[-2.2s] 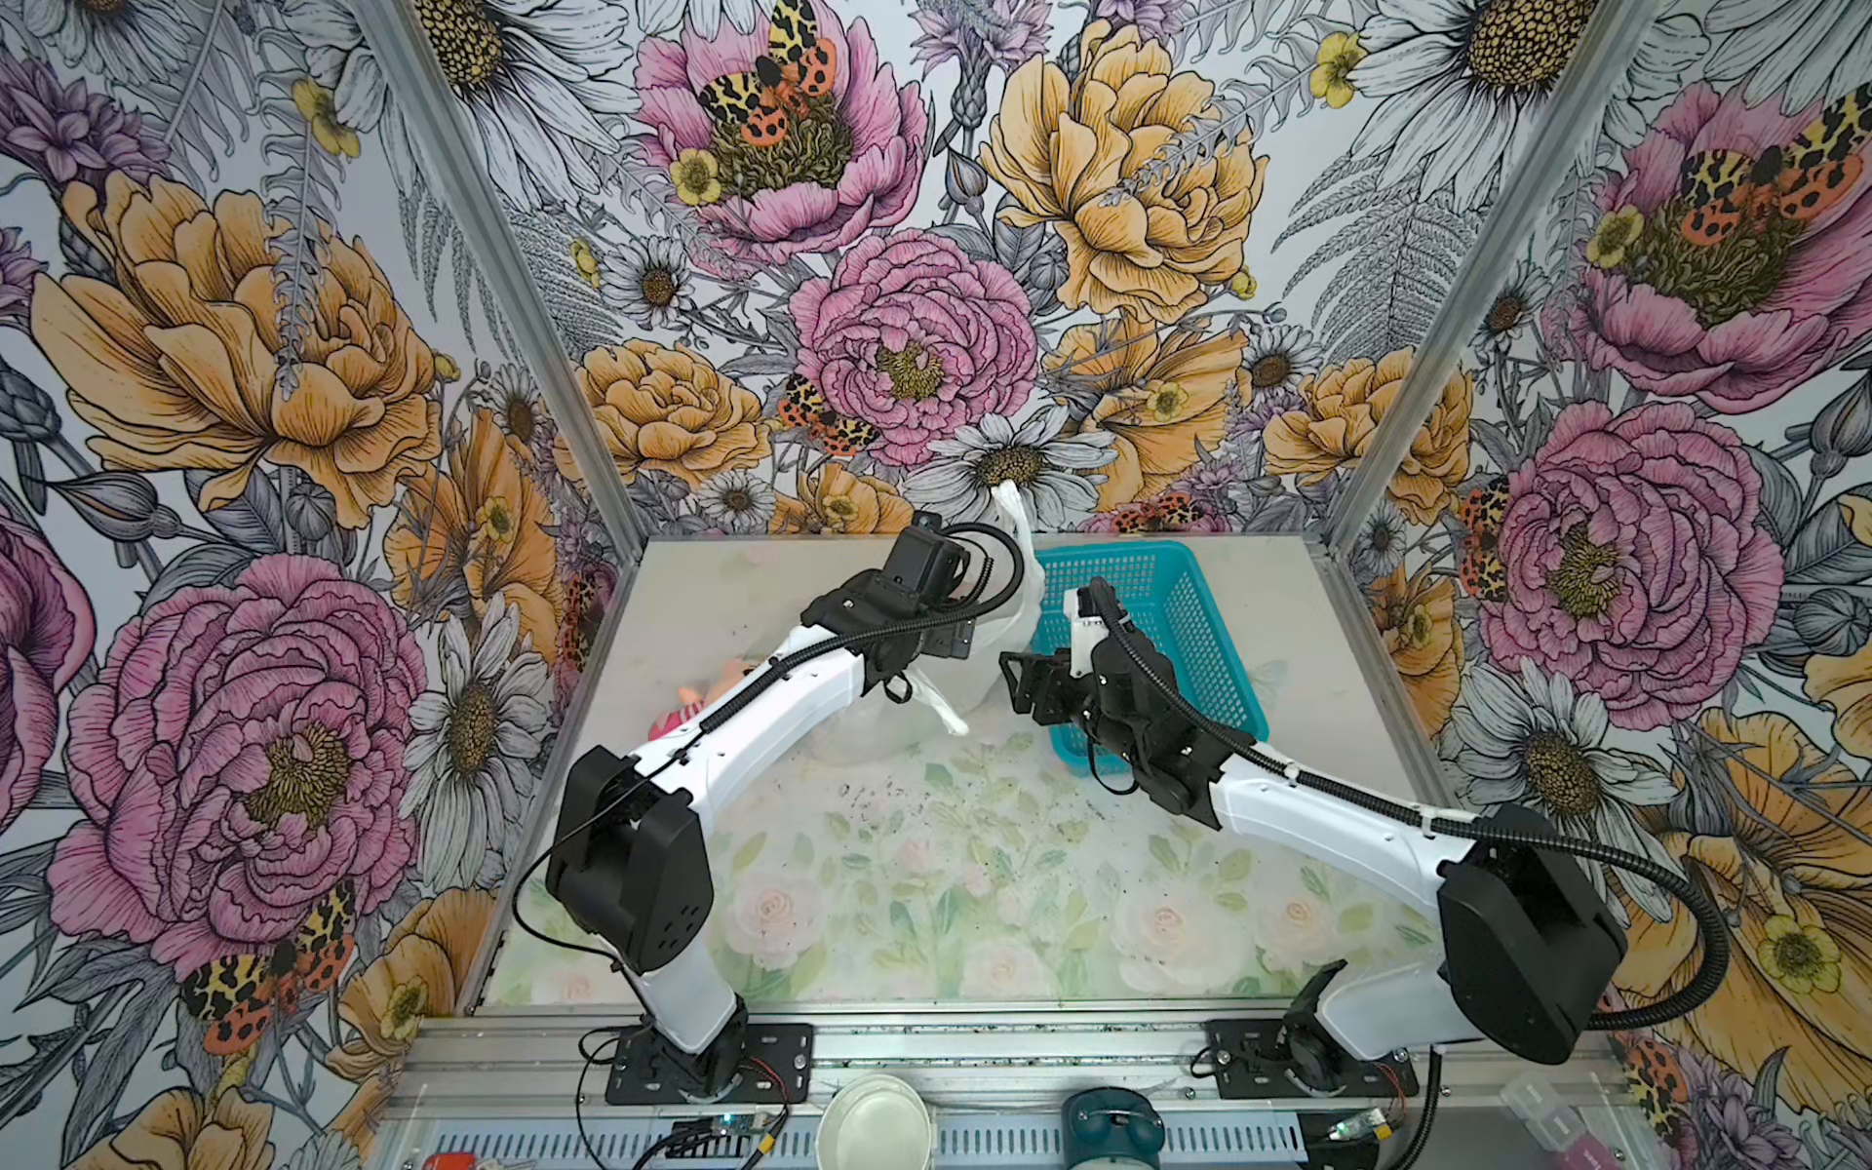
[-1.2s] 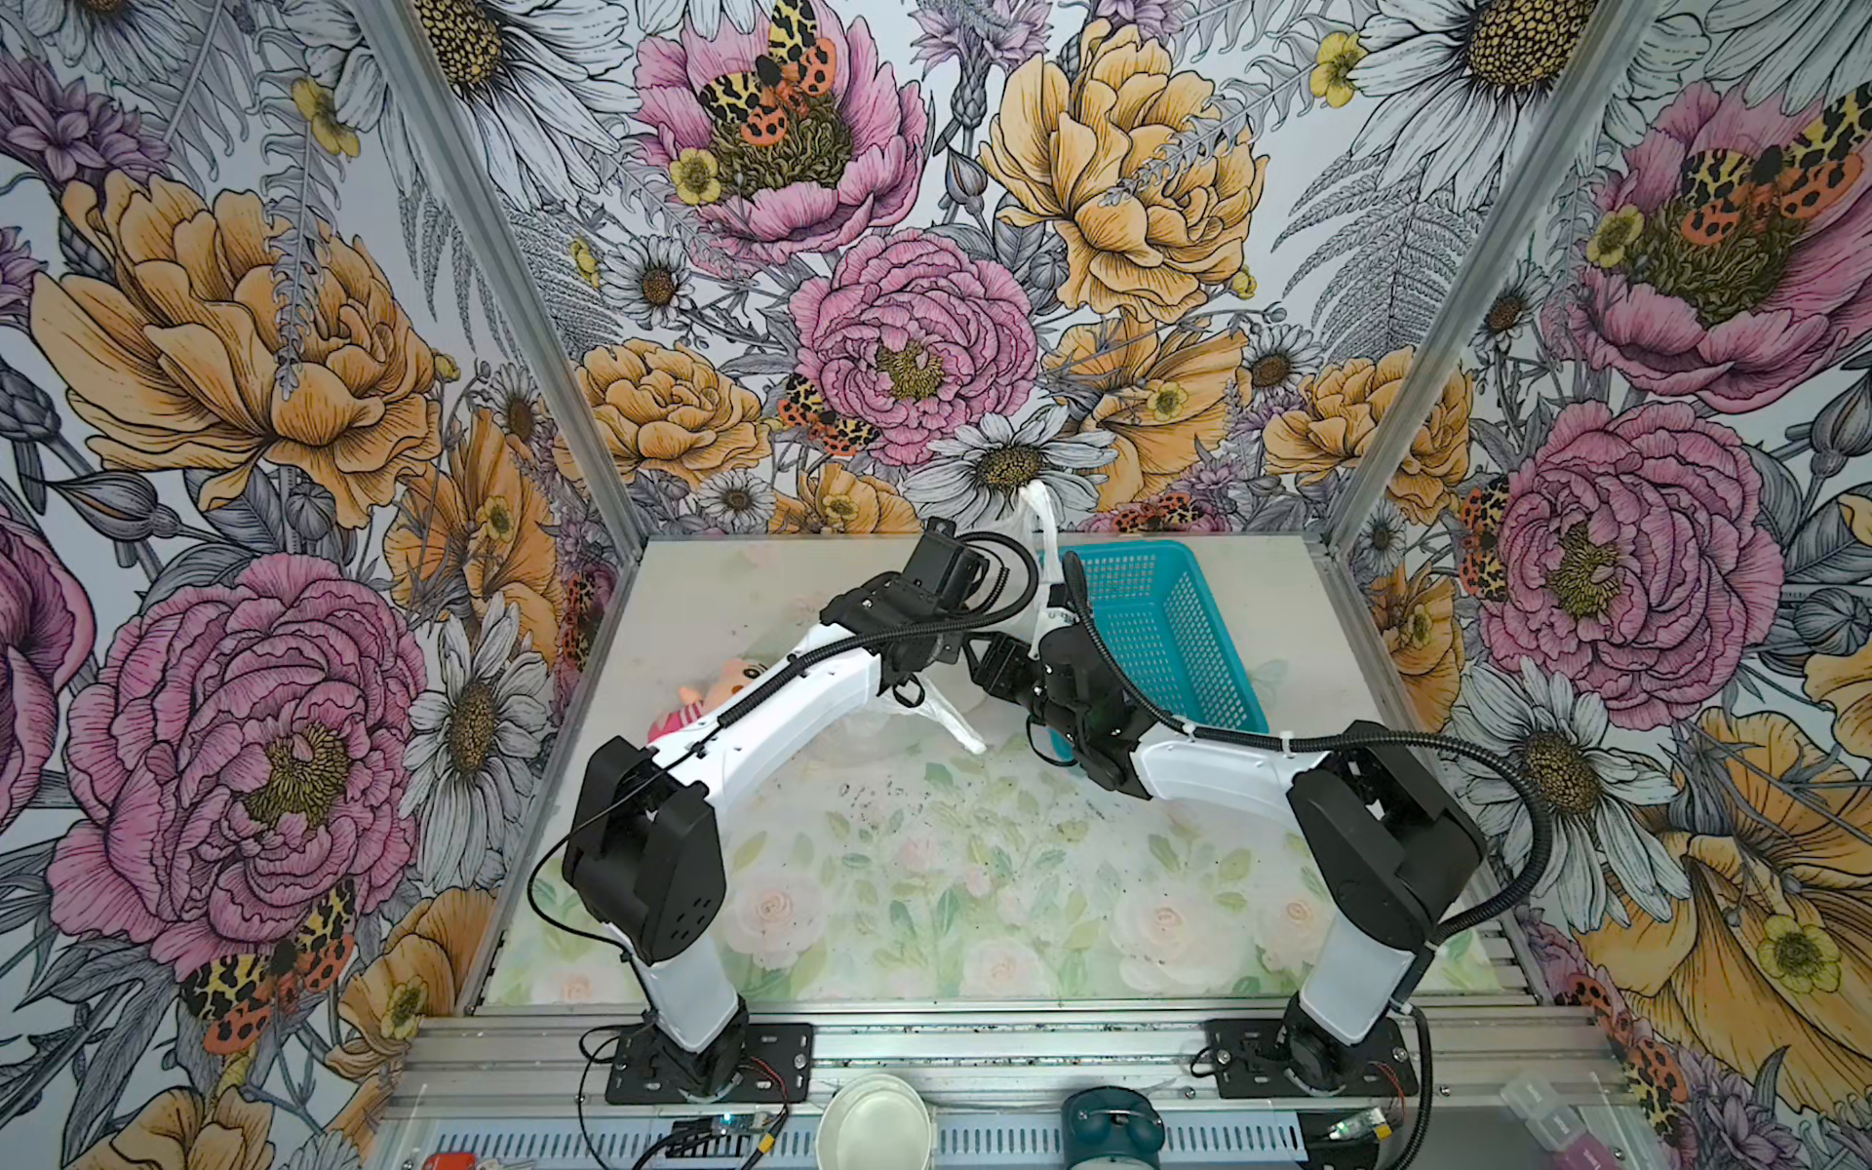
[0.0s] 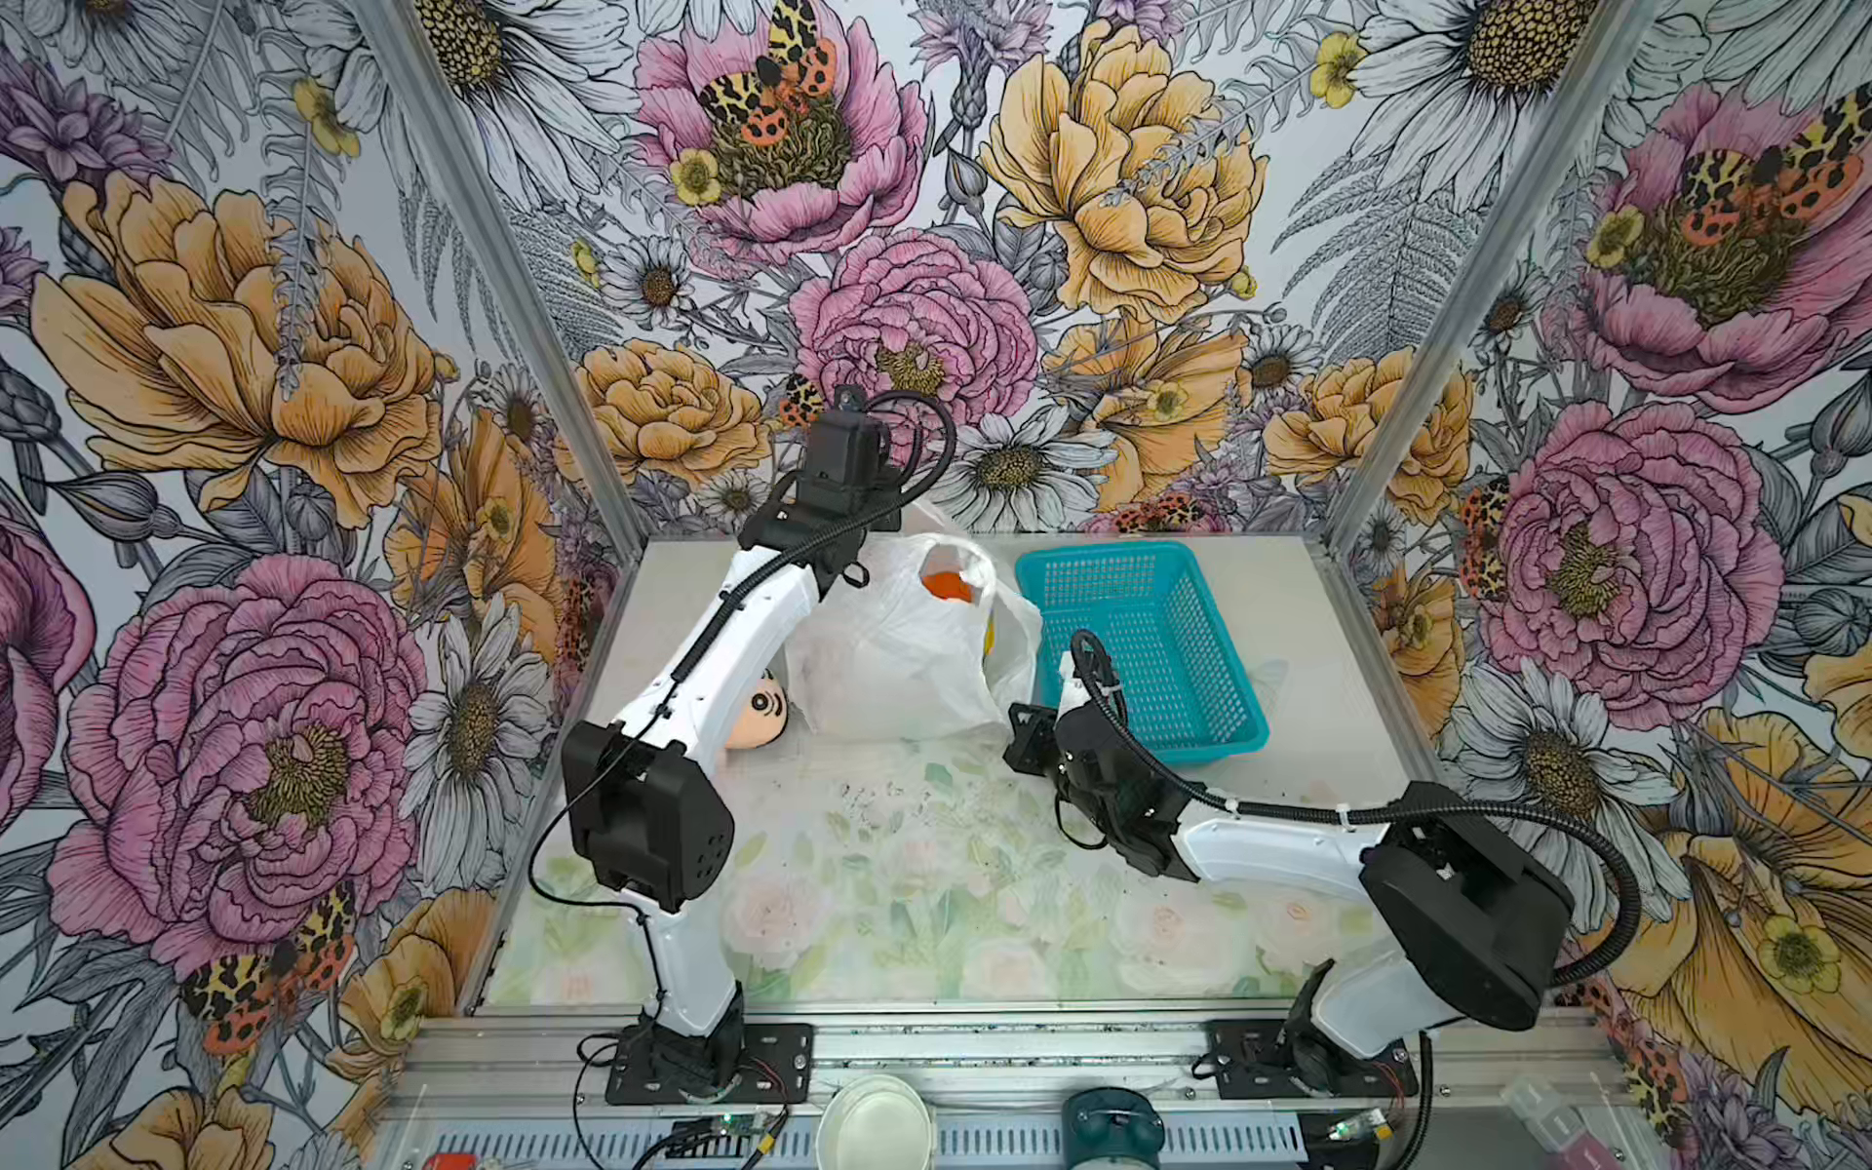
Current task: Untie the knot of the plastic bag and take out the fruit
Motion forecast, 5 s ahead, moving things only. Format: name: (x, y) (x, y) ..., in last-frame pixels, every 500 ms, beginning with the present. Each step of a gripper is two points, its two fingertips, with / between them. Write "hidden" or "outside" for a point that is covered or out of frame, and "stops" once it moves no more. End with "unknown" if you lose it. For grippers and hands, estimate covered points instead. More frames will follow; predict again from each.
white plastic bag: (910, 635) (914, 656) (921, 684) (935, 691) (941, 698) (946, 702) (949, 692) (948, 686) (932, 674) (943, 713) (944, 737)
green fruit: hidden hidden (907, 699) (907, 716) (908, 720) (910, 722) (910, 719) (910, 711) hidden (901, 723) (901, 752)
long yellow fruit: hidden hidden (942, 670) (958, 682) (963, 685) (964, 687) (961, 688) (953, 691) (939, 694) (944, 708) (951, 725)
long yellow fruit: hidden hidden (880, 687) (908, 686) (916, 691) (918, 695) (918, 692) (915, 676) (902, 644) (910, 692) (914, 711)
orange-red fruit: (948, 588) hidden hidden (942, 632) (942, 640) (943, 643) (949, 636) (959, 649) hidden hidden hidden
robot's left gripper: (863, 478)/(866, 478) (888, 471)/(891, 471) (864, 592)/(867, 592) (878, 627)/(880, 627) (893, 632)/(895, 632) (897, 635)/(899, 635) (854, 647)/(933, 663) (864, 588)/(867, 589) (875, 540)/(877, 541) (872, 671)/(902, 677) (851, 669)/(907, 677)
robot's right gripper: (1014, 708)/(1015, 708) (998, 709)/(1000, 710) (993, 742)/(1042, 742) (1001, 739)/(1071, 712) (1040, 693)/(1122, 673) (1066, 672)/(1131, 658) (1093, 643)/(1094, 642) (1095, 661)/(1097, 661) (1078, 660)/(1080, 660) (1085, 689)/(1151, 683) (1131, 720)/(1186, 703)

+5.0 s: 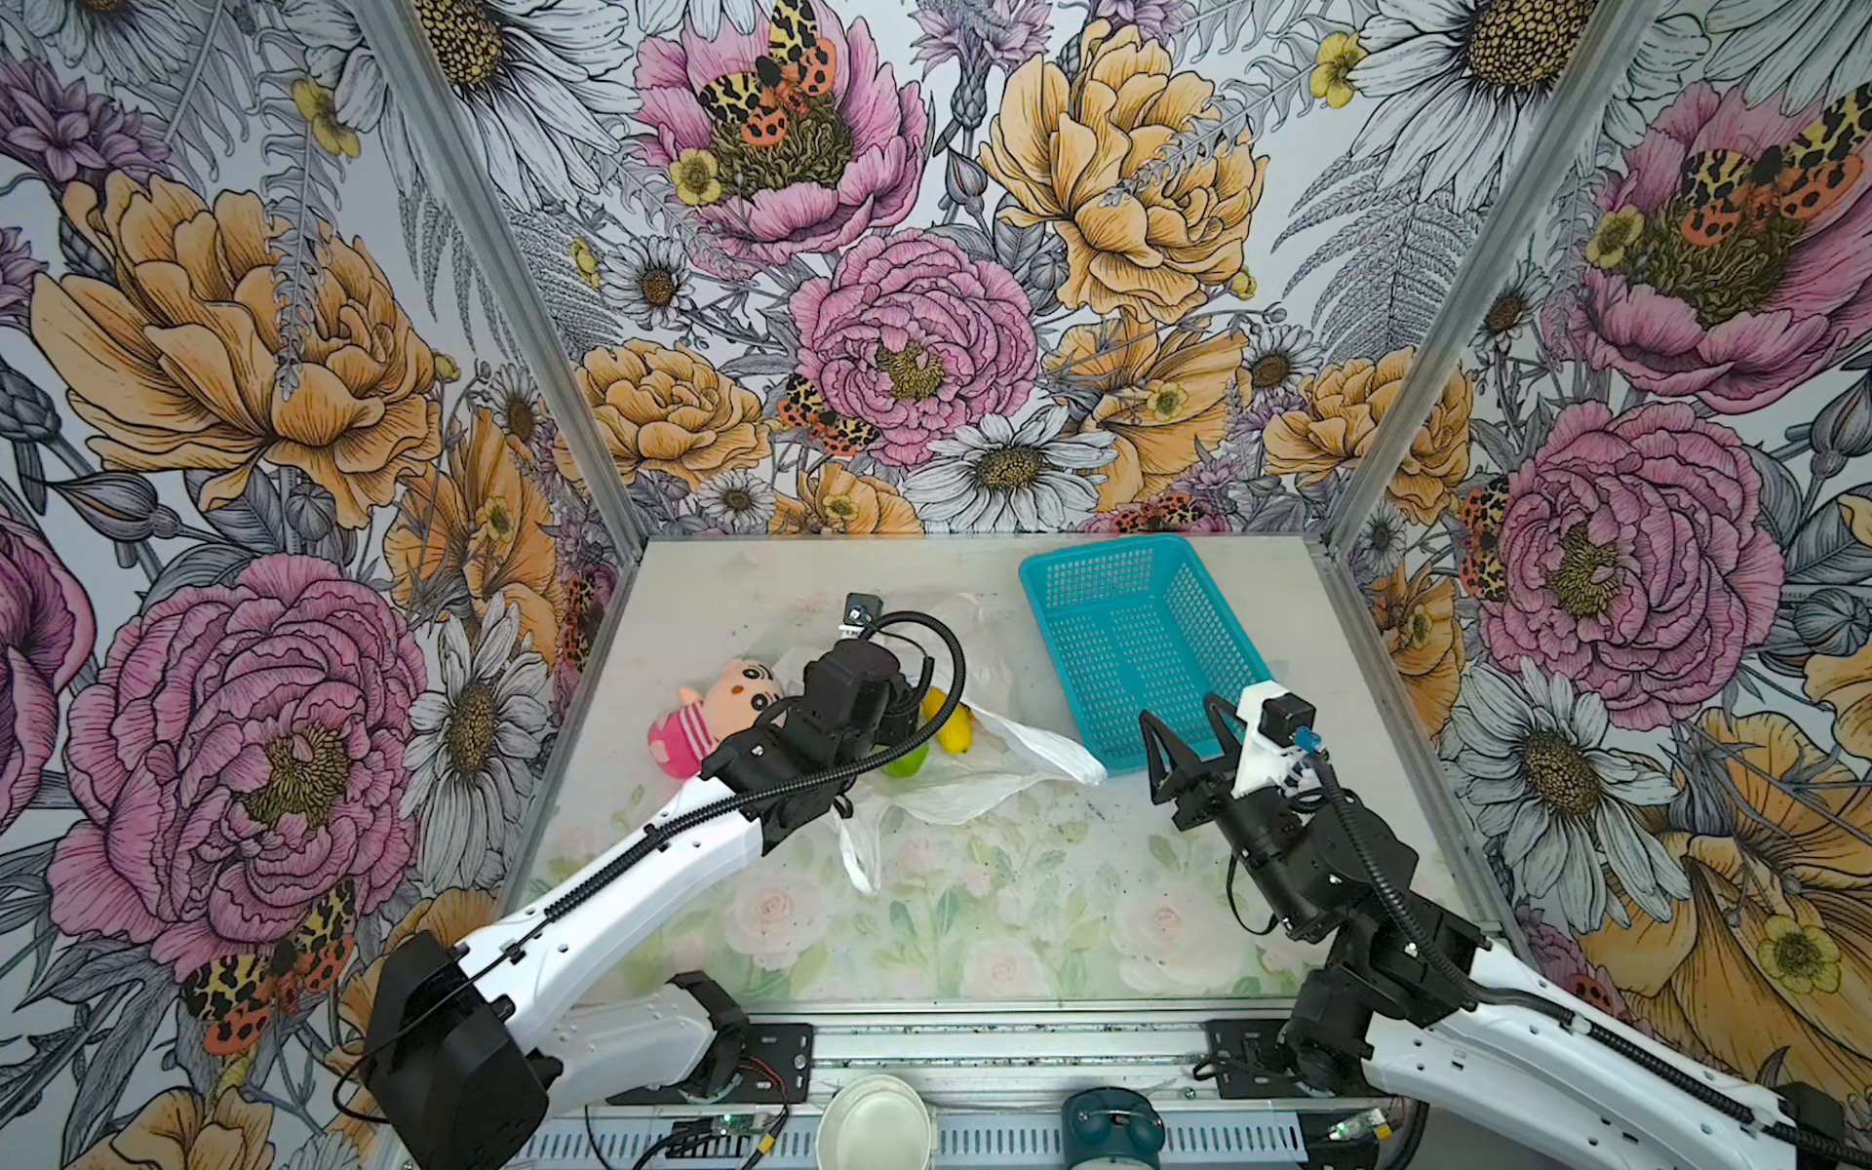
long yellow fruit: (916, 711) (897, 718) (878, 725) hidden hidden hidden hidden hidden hidden (898, 720) (899, 720)
robot's left gripper: (850, 667)/(910, 676) (837, 672)/(888, 675) (801, 705)/(856, 699) (819, 729)/(873, 728) (816, 727)/(870, 727) (817, 727)/(874, 727) (819, 728)/(879, 729) (826, 736)/(886, 722) (838, 743)/(895, 724) stops
robot's right gripper: (1137, 716)/(1195, 700) (922, 828)/(960, 783) (918, 798)/(944, 772) (904, 802)/(938, 770) (905, 805)/(938, 776) (884, 790)/(944, 749) (873, 754)/(932, 728) (904, 765)/(940, 747) stops

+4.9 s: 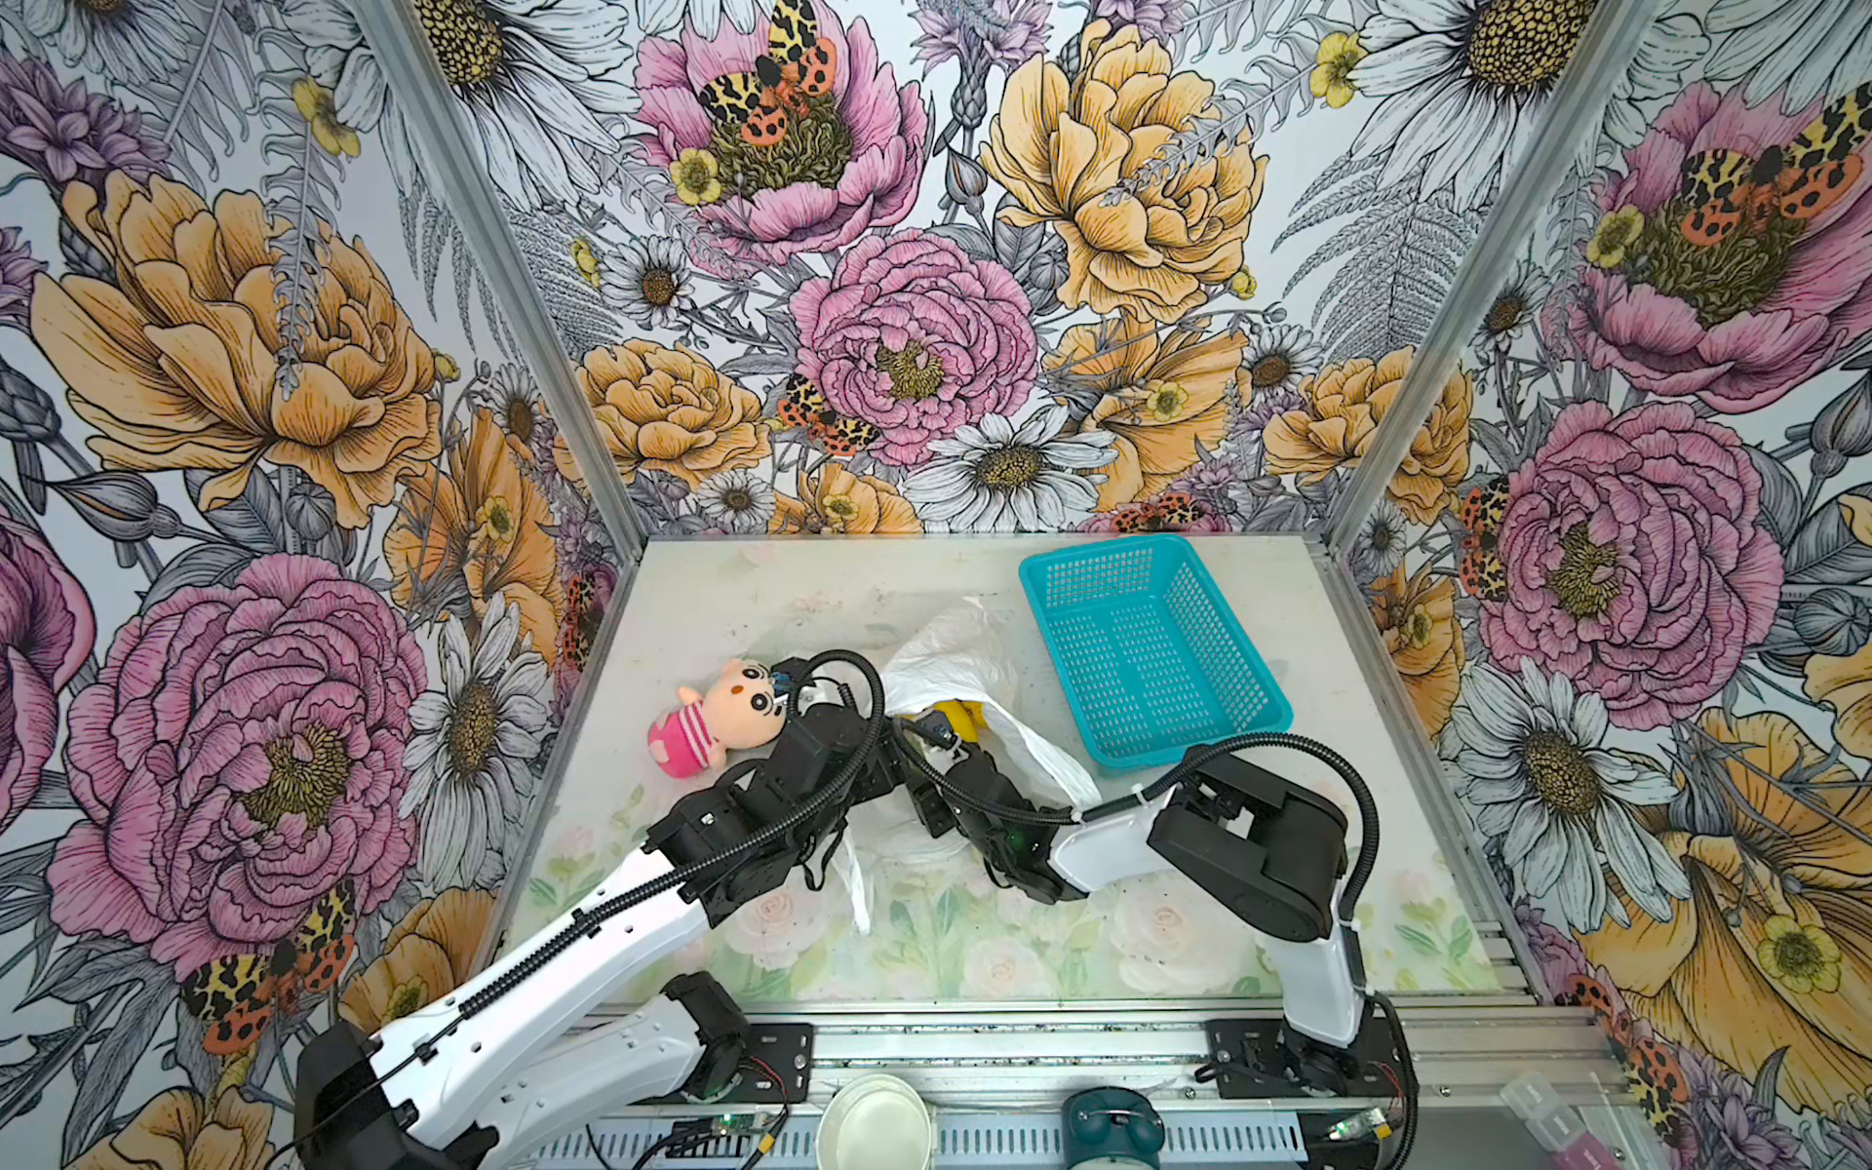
green fruit: (913, 746) (935, 746) (944, 770) (1003, 767) (1113, 703) (1170, 664) hidden hidden hidden hidden (1190, 699)
robot's left gripper: (842, 746)/(900, 726) (845, 748)/(903, 728) (853, 730)/(860, 727) (849, 729)/(852, 729) stops
robot's right gripper: (905, 768)/(940, 747) (921, 762)/(957, 739) (924, 785)/(958, 752) (968, 802)/(1001, 762) (1105, 685)/(1152, 672) (1160, 659)/(1203, 665) (1175, 680)/(1215, 690) (1197, 675)/(1236, 689) (1198, 669)/(1242, 685) (1192, 667)/(1235, 683) (1176, 669)/(1233, 689)

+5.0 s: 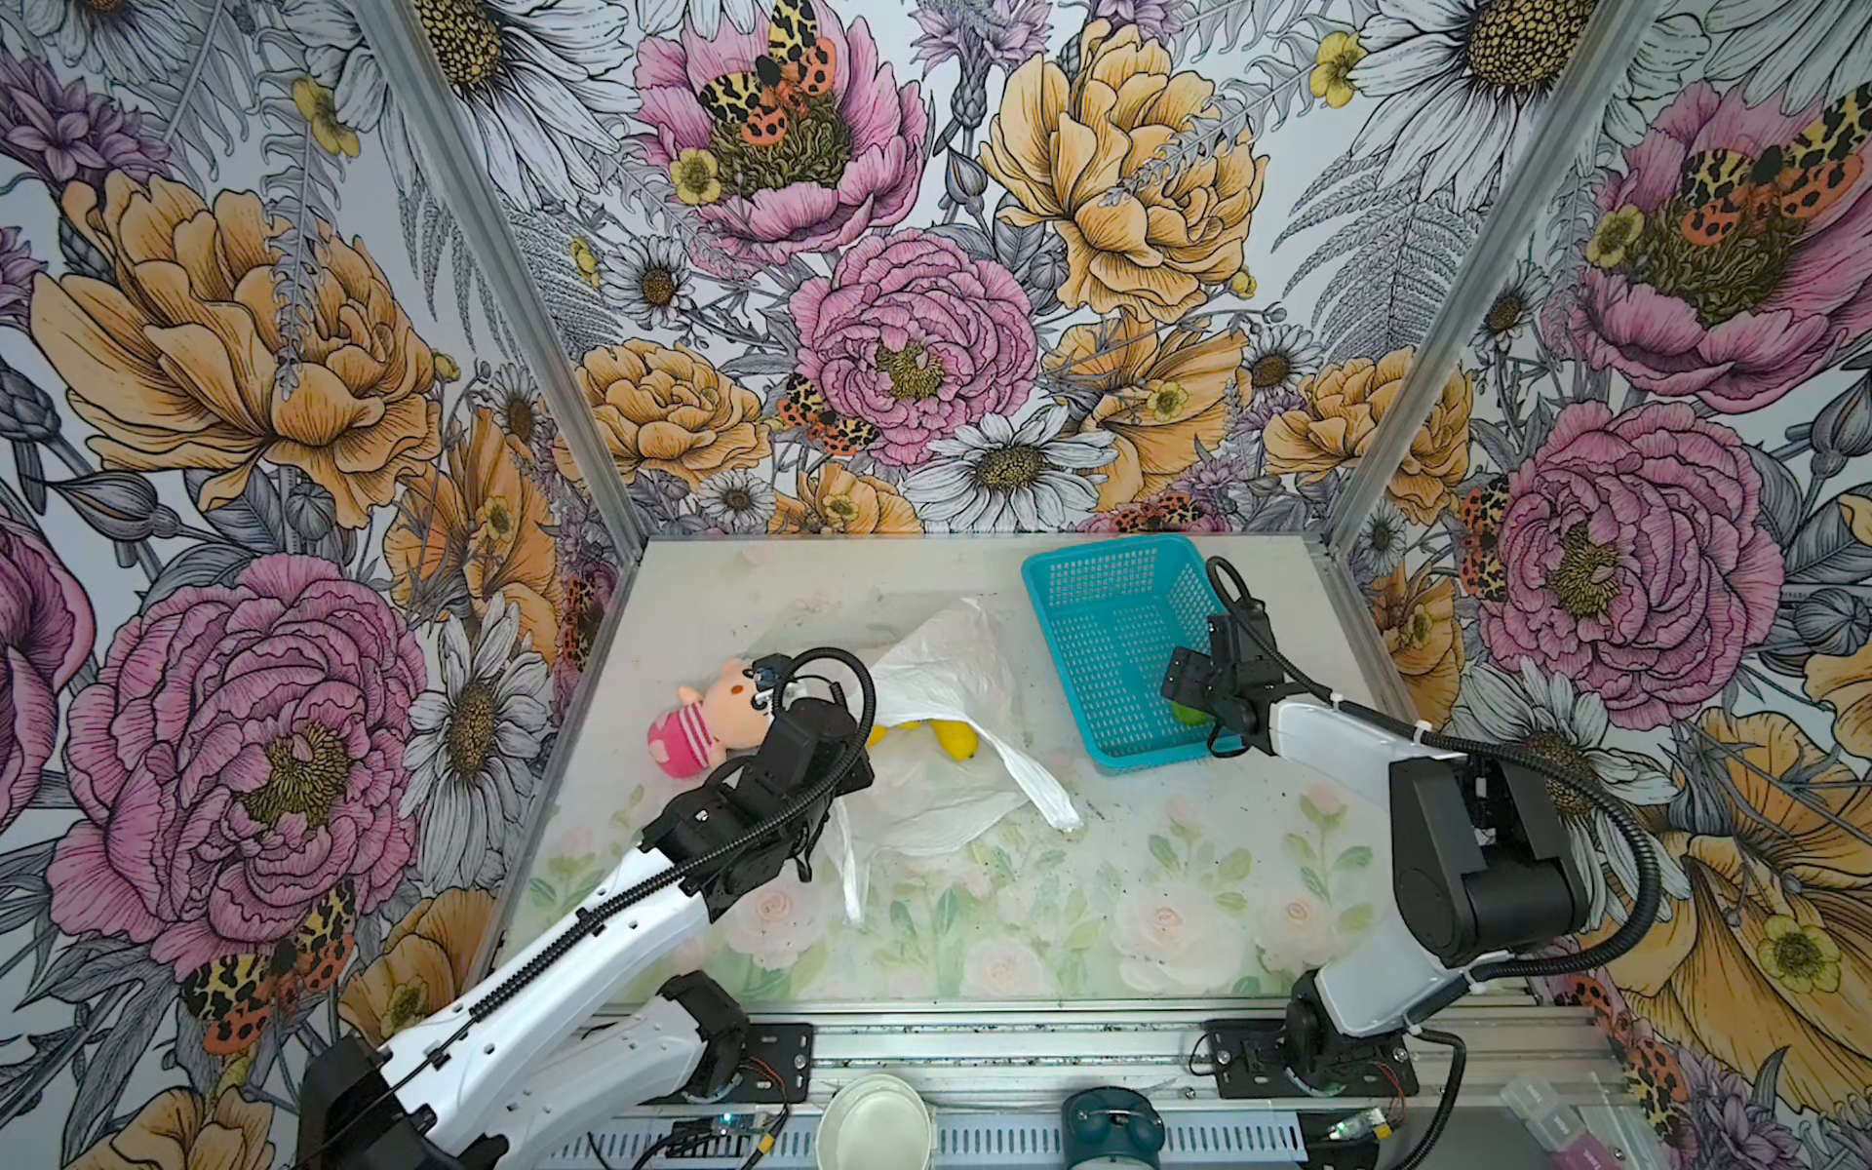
robot's right gripper: (1175, 669)/(1235, 690) (1184, 645)/(1240, 658) (991, 767)/(1032, 721) (914, 797)/(938, 759) (942, 825)/(969, 777) (902, 829)/(915, 800) (924, 773)/(940, 750) (938, 760)/(965, 729) (942, 747)/(980, 716) (950, 749)/(971, 732) (927, 781)/(943, 760)

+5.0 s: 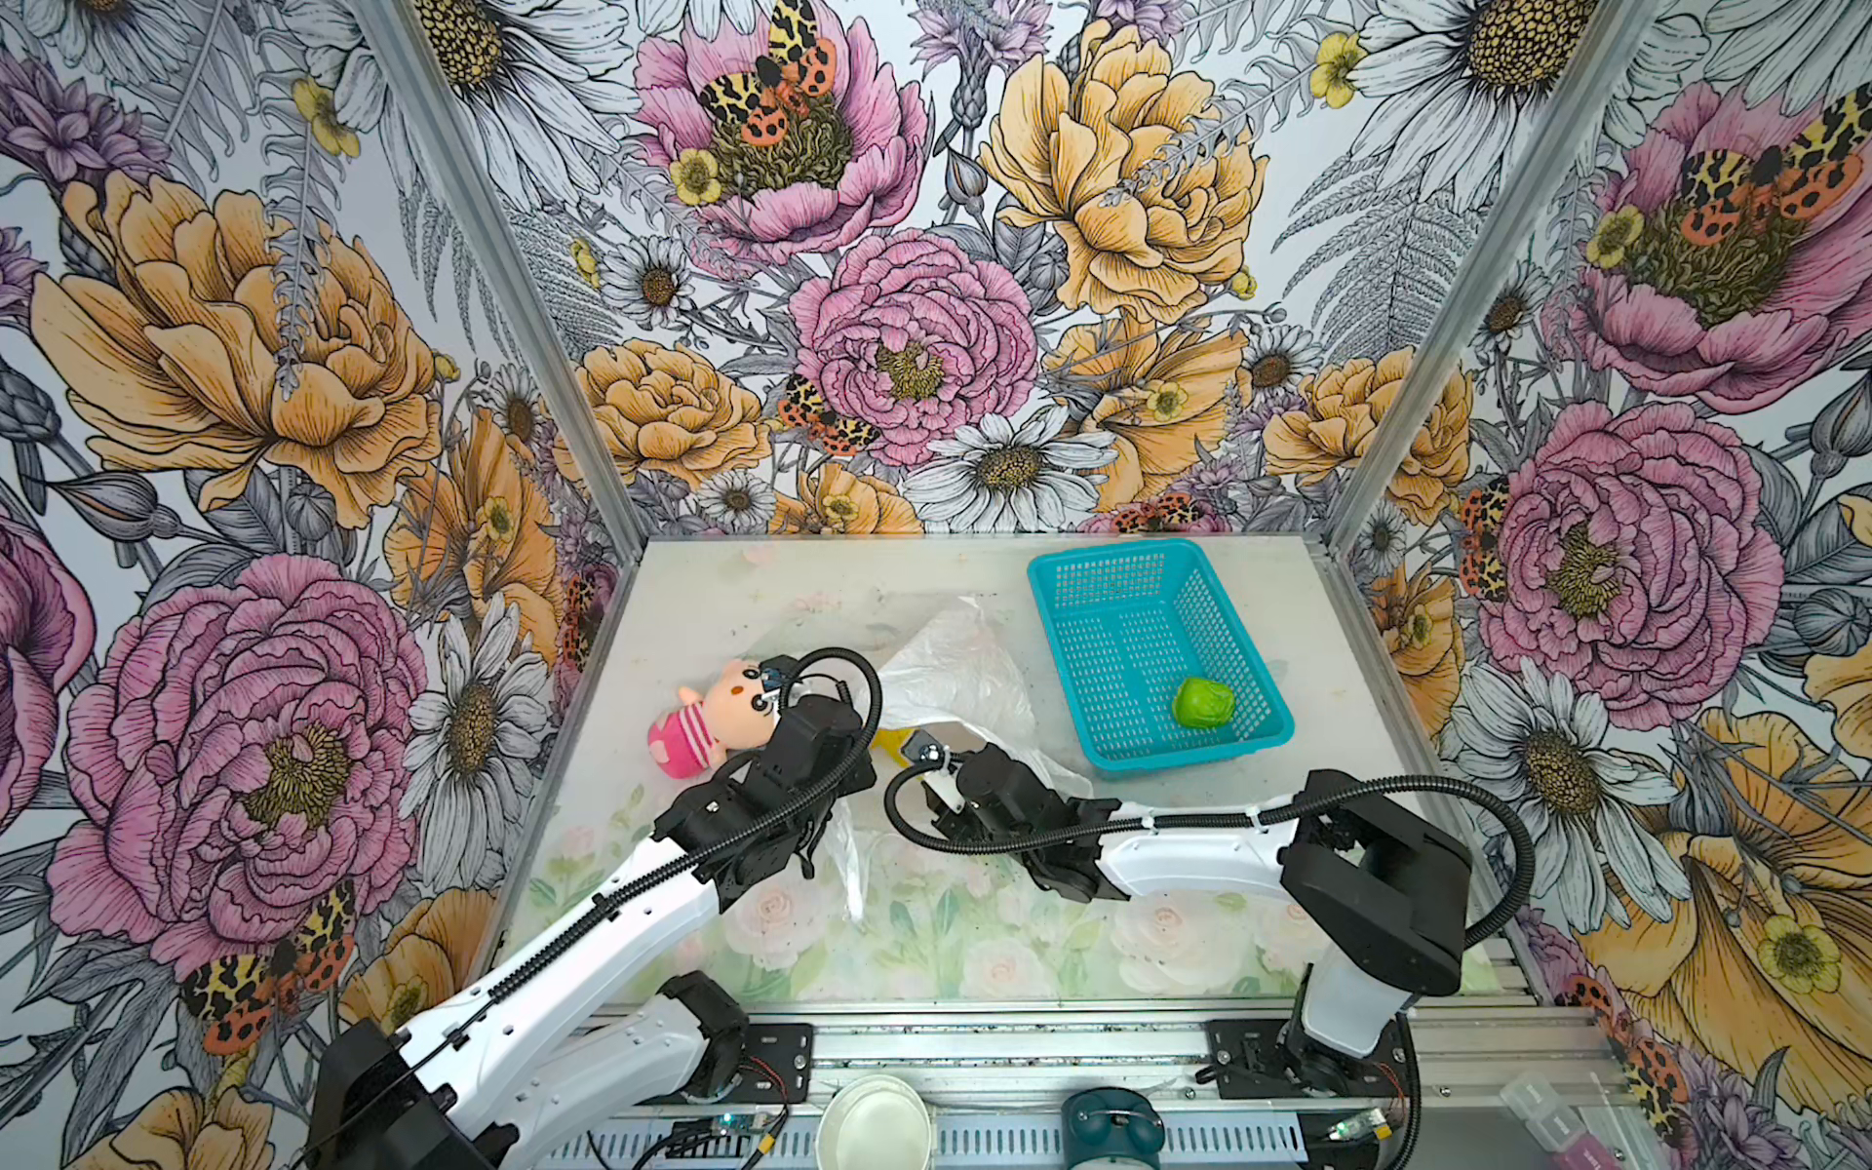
long yellow fruit: hidden (954, 743) (1064, 682) (1190, 641) (1150, 623) (1179, 626) (1167, 643) (1134, 649) (1136, 646) (1154, 641) (1161, 643)
robot's right gripper: (927, 781)/(943, 760) (950, 778)/(965, 757) (1051, 721)/(1071, 706) (1172, 670)/(1193, 670) (1138, 649)/(1157, 651) (1168, 646)/(1186, 649) (1168, 641)/(1195, 649) (1167, 642)/(1196, 651) (1134, 645)/(1171, 650) (1113, 604)/(1180, 615) (1071, 660)/(1117, 635)

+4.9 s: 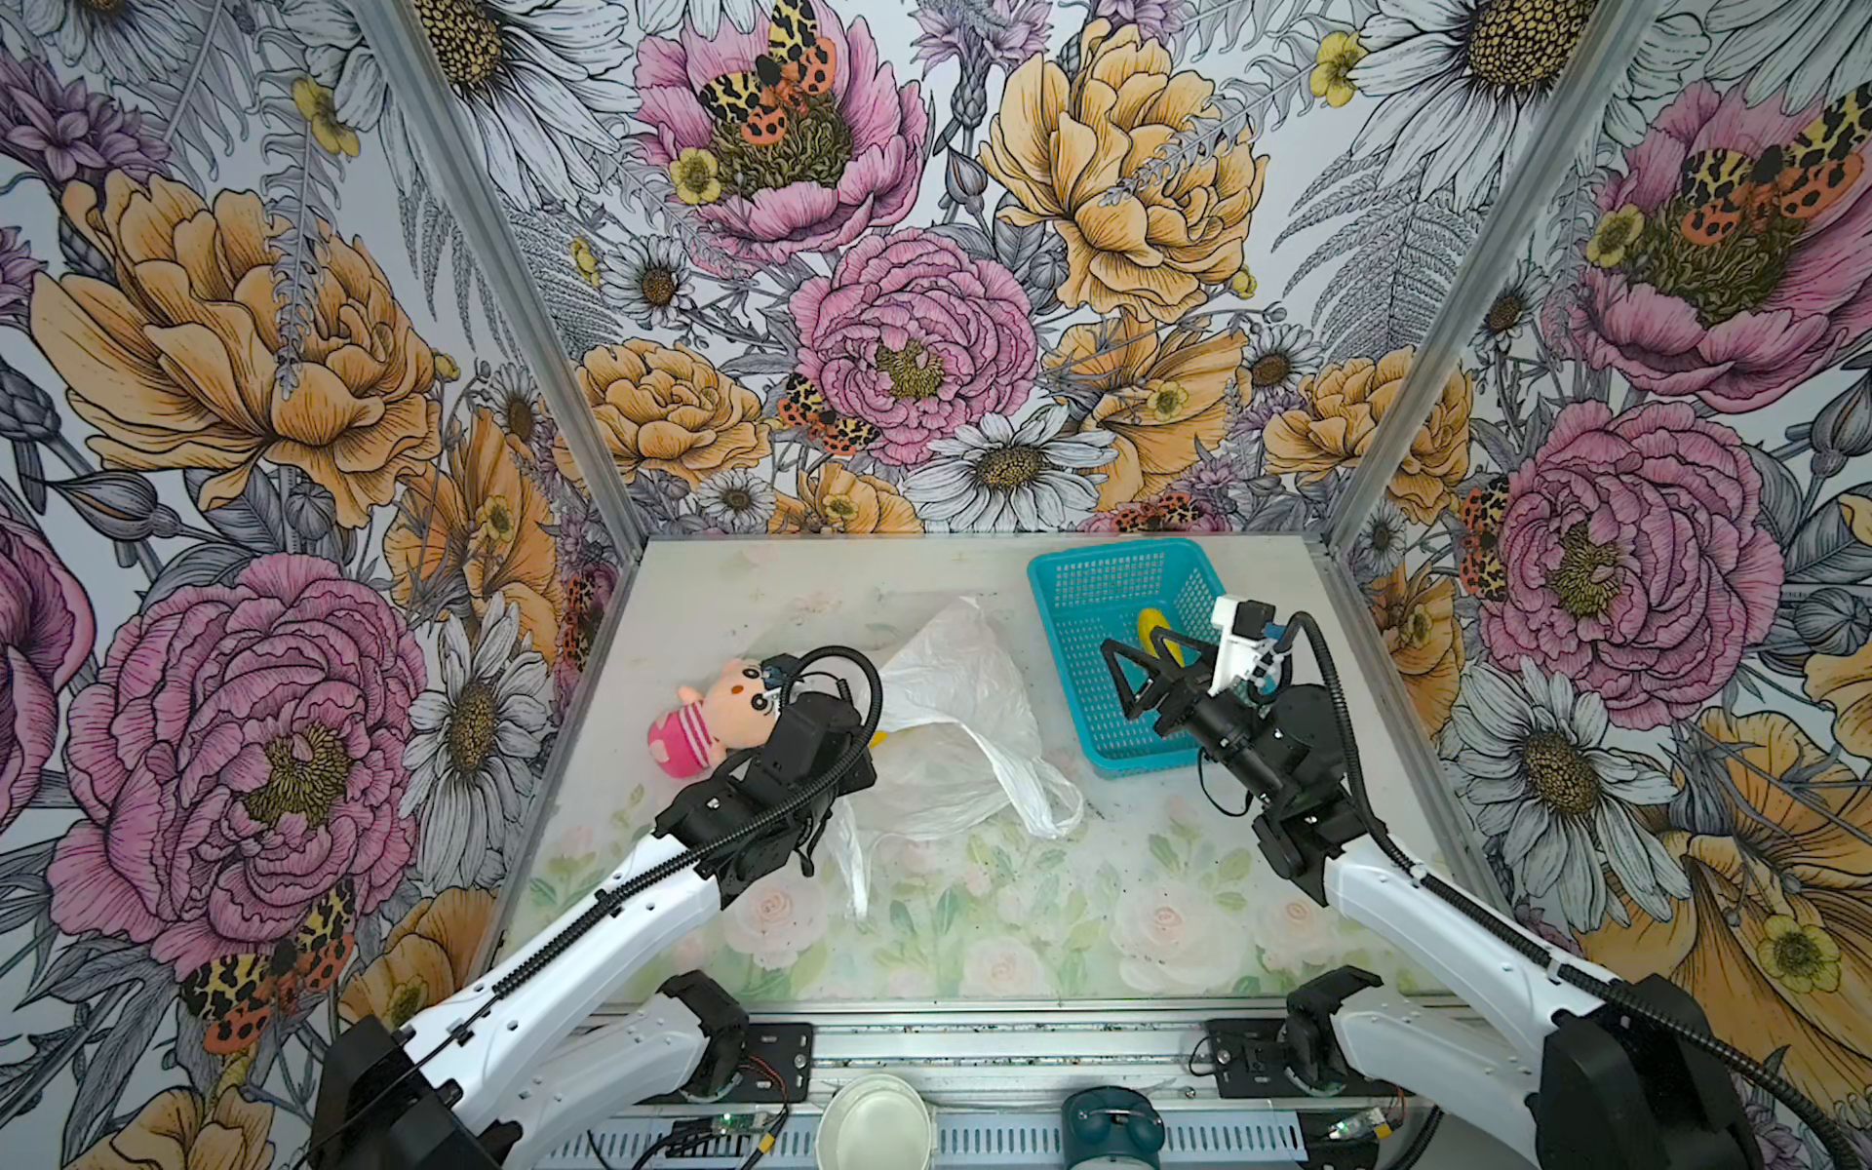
white plastic bag: (945, 731) (945, 731) (942, 731) (939, 731) (934, 731) (927, 729) (910, 717) (898, 725) stops
orange-red fruit: hidden hidden hidden hidden hidden hidden (837, 714) (816, 743) stops
robot's left gripper: (841, 735)/(843, 735) (841, 735)/(843, 735) (837, 731)/(840, 731) (834, 732)/(836, 732) (830, 730)/(832, 729) (827, 730)/(829, 729) (806, 677)/(808, 676) (795, 705)/(798, 704) (782, 725)/(784, 724) stops
robot's right gripper: (1103, 644)/(1148, 633) (922, 770)/(961, 705) (896, 809)/(914, 773) (894, 787)/(908, 764) (911, 777)/(927, 755) (897, 753)/(928, 724) (878, 734)/(919, 704) (872, 723)/(905, 700) (886, 743)/(903, 729) (878, 766)/(893, 751) (899, 806)/(912, 786)

